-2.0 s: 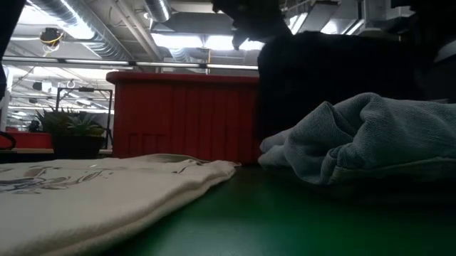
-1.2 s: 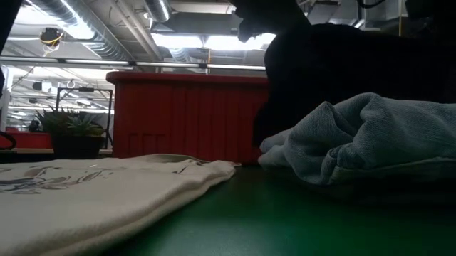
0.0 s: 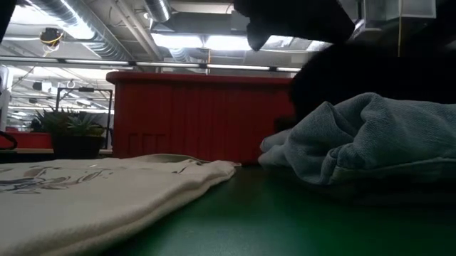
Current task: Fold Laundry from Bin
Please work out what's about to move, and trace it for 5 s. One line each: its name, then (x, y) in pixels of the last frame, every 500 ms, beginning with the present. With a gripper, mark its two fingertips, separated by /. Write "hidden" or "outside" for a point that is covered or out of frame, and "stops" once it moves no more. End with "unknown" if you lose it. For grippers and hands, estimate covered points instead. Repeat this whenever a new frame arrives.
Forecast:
black folded garment: (380, 94) (381, 105) (381, 105) (381, 105) (381, 105) (381, 115) (381, 117) (381, 109) stops
robot's left gripper: (349, 35)/(352, 31) (344, 47)/(353, 33) (343, 55)/(354, 40) (346, 52)/(354, 39) (373, 52)/(379, 43) (331, 124)/(332, 122) (324, 128)/(324, 128) (319, 97)/(319, 97) (320, 97)/(323, 95) (308, 73)/(312, 65) (323, 70)/(330, 65)

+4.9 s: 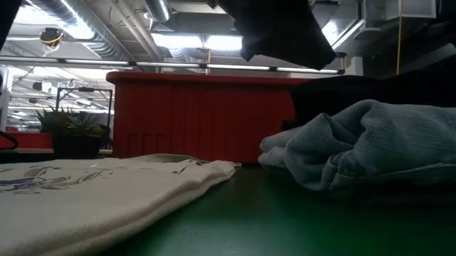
robot's left gripper: (325, 65)/(333, 59) (313, 113)/(319, 111) (291, 138)/(296, 138) (282, 127)/(287, 127) (277, 121)/(281, 120) (316, 68)/(322, 62) (323, 63)/(329, 55) (377, 28)/(388, 17) (376, 95)/(386, 87) (357, 116)/(365, 108) (362, 76)/(369, 66)
robot's right gripper: outside outside outside outside/(451, 113) outside outside outside/(434, 70) (451, 79)/(424, 79) (454, 85)/(426, 84) (455, 85)/(427, 84) outside/(436, 86)

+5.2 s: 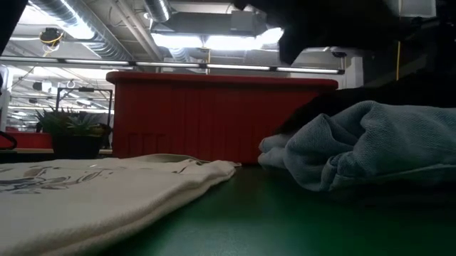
robot's left gripper: (393, 42)/(404, 28) (419, 47)/(434, 35) (439, 73)/(455, 60) (449, 80)/(450, 79) (453, 81)/(453, 81) (424, 82)/(424, 82) (431, 95)/(431, 95) (400, 63)/(400, 63) (329, 110)/(329, 110) (306, 126)/(306, 126) (283, 15)/(283, 15)
robot's right gripper: outside/(436, 85) (453, 74)/(424, 74) (453, 74)/(424, 74) (454, 75)/(424, 74) outside/(431, 75) outside/(430, 75) outside/(430, 75) outside/(455, 77) outside outside outside/(438, 21)

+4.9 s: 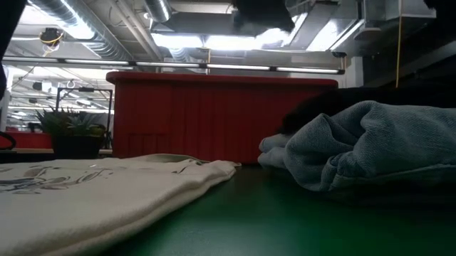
robot's left gripper: (296, 31)/(296, 31) (238, 16)/(242, 15) (198, 65)/(204, 65) (186, 81)/(193, 82) (188, 82)/(195, 81) (195, 113)/(203, 112) (187, 126)/(198, 125) (192, 143)/(203, 141) (208, 142)/(210, 141) (235, 93)/(235, 93) (237, 22)/(238, 22)
robot's right gripper: outside (380, 42)/(365, 40) (340, 59)/(328, 58) (295, 57)/(292, 54) (289, 54)/(289, 52) (291, 56)/(290, 54) (298, 63)/(296, 59) (298, 62)/(295, 59) (298, 62)/(295, 59) (298, 62)/(295, 59) (295, 55)/(293, 52)

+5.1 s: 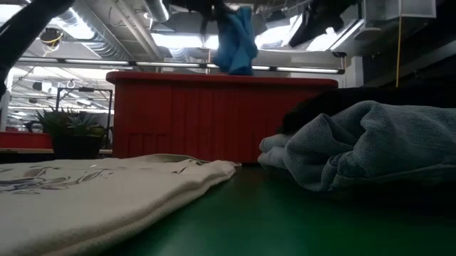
bright blue cloth: (237, 48) (256, 30) (266, 26) (267, 28) (267, 30) (267, 33) (267, 35) (271, 35) (272, 37) (271, 40) (270, 44)
robot's left gripper: (237, 13)/(237, 13) outside outside outside outside outside outside outside outside outside outside
robot's right gripper: (292, 45)/(291, 42) outside outside outside outside outside outside outside outside outside outside

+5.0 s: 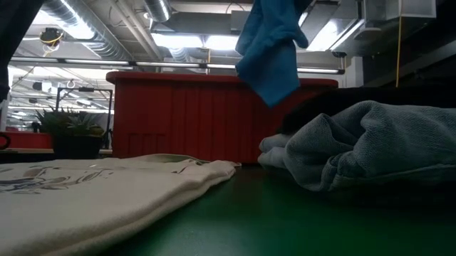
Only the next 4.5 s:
bright blue cloth: (270, 44) (269, 41) (288, 47) (308, 54) (328, 60) (323, 61) (325, 60) (317, 60) (310, 60) (318, 62)
robot's left gripper: outside outside outside outside (258, 34)/(260, 28) (261, 53)/(264, 46) (269, 44)/(274, 33) (272, 41)/(276, 31) (277, 39)/(283, 28) (285, 61)/(291, 52)

